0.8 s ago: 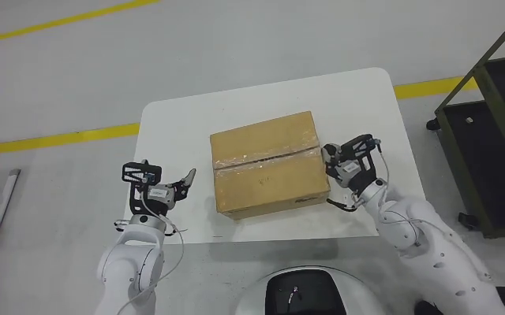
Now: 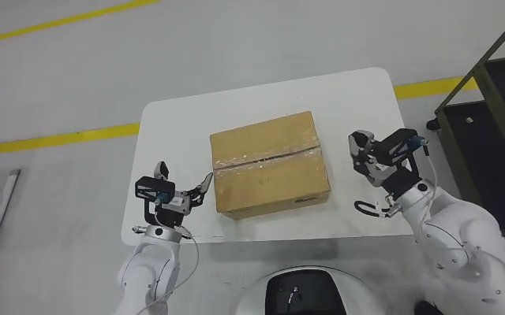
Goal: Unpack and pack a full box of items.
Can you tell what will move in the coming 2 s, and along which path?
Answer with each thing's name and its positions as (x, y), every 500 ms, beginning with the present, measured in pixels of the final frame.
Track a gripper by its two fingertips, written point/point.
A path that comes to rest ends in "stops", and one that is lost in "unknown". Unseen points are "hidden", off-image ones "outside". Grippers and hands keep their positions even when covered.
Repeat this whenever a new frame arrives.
robot's right gripper: (345, 138)/(352, 133) (329, 156)/(378, 125) stops

